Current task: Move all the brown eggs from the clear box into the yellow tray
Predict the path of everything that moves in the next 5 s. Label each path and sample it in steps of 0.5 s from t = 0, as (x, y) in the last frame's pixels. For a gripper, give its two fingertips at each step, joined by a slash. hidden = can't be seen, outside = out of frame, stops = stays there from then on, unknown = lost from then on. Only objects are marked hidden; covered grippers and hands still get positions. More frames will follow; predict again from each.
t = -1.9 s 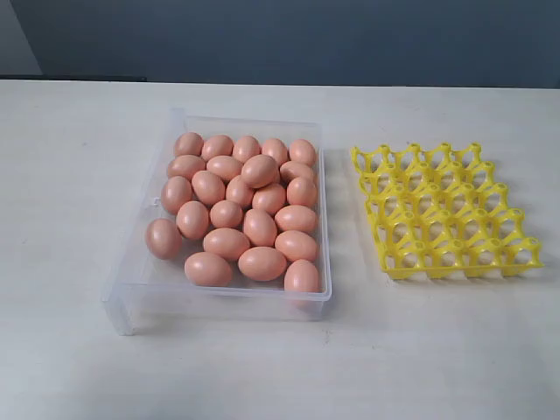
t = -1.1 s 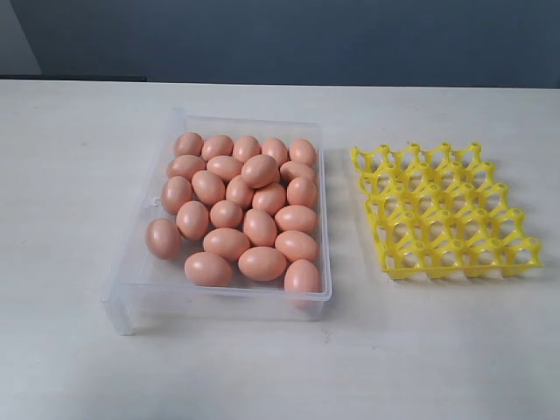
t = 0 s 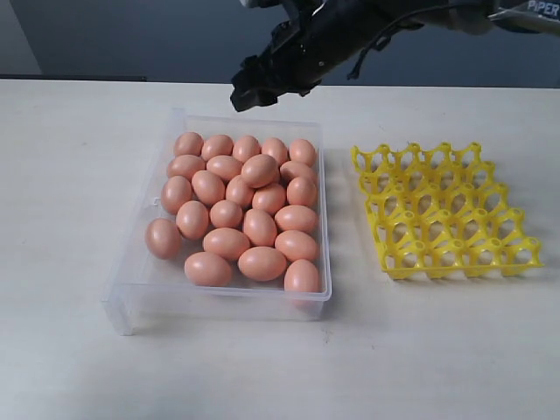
brown egg: (260, 171) (260, 171) (260, 171) (260, 171) (255, 176) (255, 183) (302, 159) (350, 136) (377, 135) (373, 148) (371, 153)
robot's right gripper: (237, 104)/(268, 92) (242, 148)/(274, 140) (241, 162)/(276, 160) (242, 163)/(278, 165) (233, 168)/(267, 172) (234, 175)/(267, 179) (238, 101)/(271, 99) (345, 107)/(380, 108) (363, 121)/(397, 122) (359, 135)/(392, 133) (356, 145)/(388, 142)

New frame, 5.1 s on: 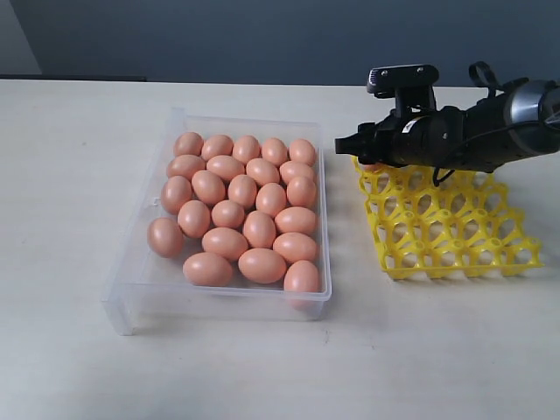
brown egg: (227, 215) (227, 215) (227, 215) (227, 215) (227, 215) (228, 216) (228, 217) (234, 199) (360, 71) (437, 100) hidden
brown egg: (194, 219) (194, 219) (194, 219) (194, 219) (194, 219) (194, 219) (194, 219) (196, 219) (222, 214) stops
brown egg: (165, 237) (165, 237) (165, 237) (165, 237) (165, 237) (165, 237) (165, 237) (165, 236) (186, 227) stops
robot's right gripper: (356, 145)/(388, 142) (357, 131)/(390, 127) (353, 136)/(390, 130) (339, 116)/(378, 109) (239, 147)/(275, 127) (214, 209)/(248, 191) (213, 226)/(246, 209) (212, 211)/(240, 197) (333, 84)/(374, 80) (414, 112)/(452, 113) (382, 129)/(415, 128)

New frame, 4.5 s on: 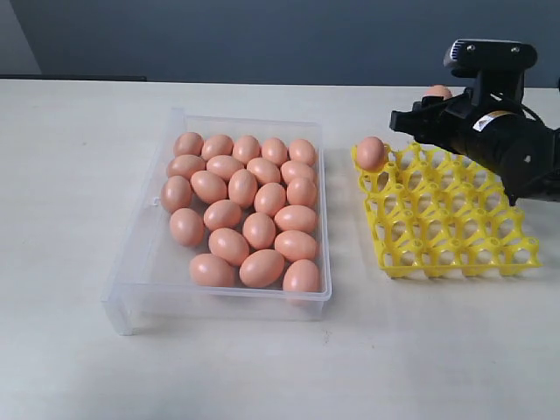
brown egg: (437, 100) hidden hidden hidden hidden hidden (402, 159) stops
brown egg: (186, 227) (186, 227) (186, 227) (186, 227) (186, 227) (186, 227) (186, 227) (186, 227) (186, 227) (179, 228) (175, 229)
robot's right gripper: (414, 112)/(452, 113) (382, 129)/(415, 128) (381, 140)/(413, 139) (382, 156)/(415, 154) (383, 160)/(415, 158) (383, 161)/(416, 160) (385, 158)/(420, 156) (292, 144)/(328, 131) (205, 213)/(243, 197) (196, 226)/(236, 217) (195, 228)/(233, 220)

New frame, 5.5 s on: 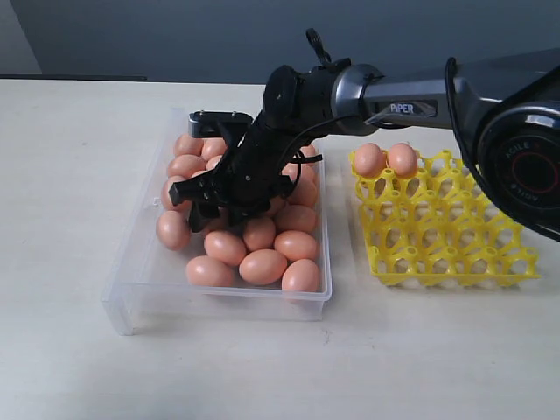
brown egg: (215, 218) hidden hidden hidden hidden (452, 146) (446, 143) hidden hidden hidden (428, 160)
brown egg: (173, 230) (203, 218) (218, 214) (220, 214) (221, 212) stops
robot's right gripper: (193, 226)/(228, 220) (202, 180)/(238, 172) (370, 114)/(408, 115) (418, 136)/(457, 136) (428, 157)/(466, 157) (429, 154)/(468, 154) (420, 154)/(457, 152) (418, 162)/(455, 161) (418, 165)/(455, 164) (416, 156)/(463, 156) (297, 141)/(339, 129)

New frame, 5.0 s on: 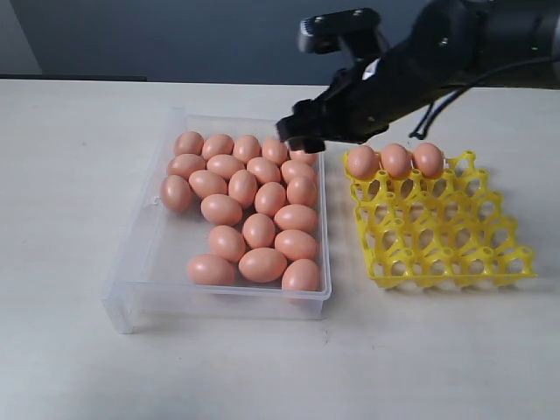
brown egg: (221, 209) (221, 209) (223, 210) (258, 174) (316, 112) (373, 50) (407, 83) (441, 115) (468, 142) (466, 142) hidden
robot's right gripper: (297, 141)/(339, 129) (229, 209)/(268, 192) (199, 200)/(233, 181) (208, 233)/(239, 212) (201, 216)/(227, 201) (345, 73)/(382, 69) (430, 129)/(466, 131) (447, 153)/(483, 158) (445, 153)/(481, 156) (445, 154)/(481, 156) (439, 157)/(480, 160)

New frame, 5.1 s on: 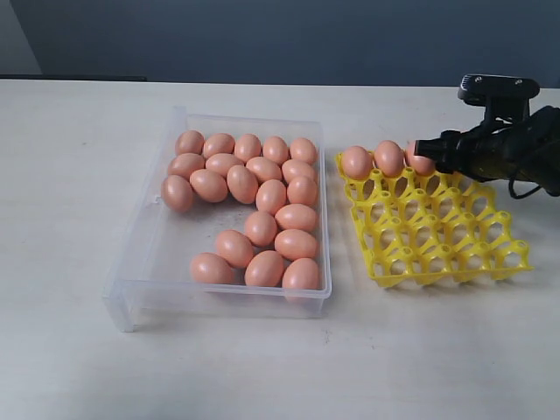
brown egg: (234, 249) (234, 249) (234, 249) (234, 249) (236, 250) (236, 250) (238, 245) (238, 228) hidden hidden hidden
brown egg: (212, 270) (212, 270) (212, 270) (205, 275) (207, 275) (207, 274) (210, 272) (218, 267) (224, 256) (231, 243) (235, 233)
robot's right gripper: (439, 157)/(480, 160) (337, 108)/(376, 105) (237, 211)/(271, 197) (214, 257)/(246, 237) (213, 254)/(246, 234) (215, 254)/(247, 233) (218, 254)/(249, 233) (222, 252)/(249, 234) (311, 132)/(348, 125) (348, 154)/(383, 150) (346, 169)/(380, 166)

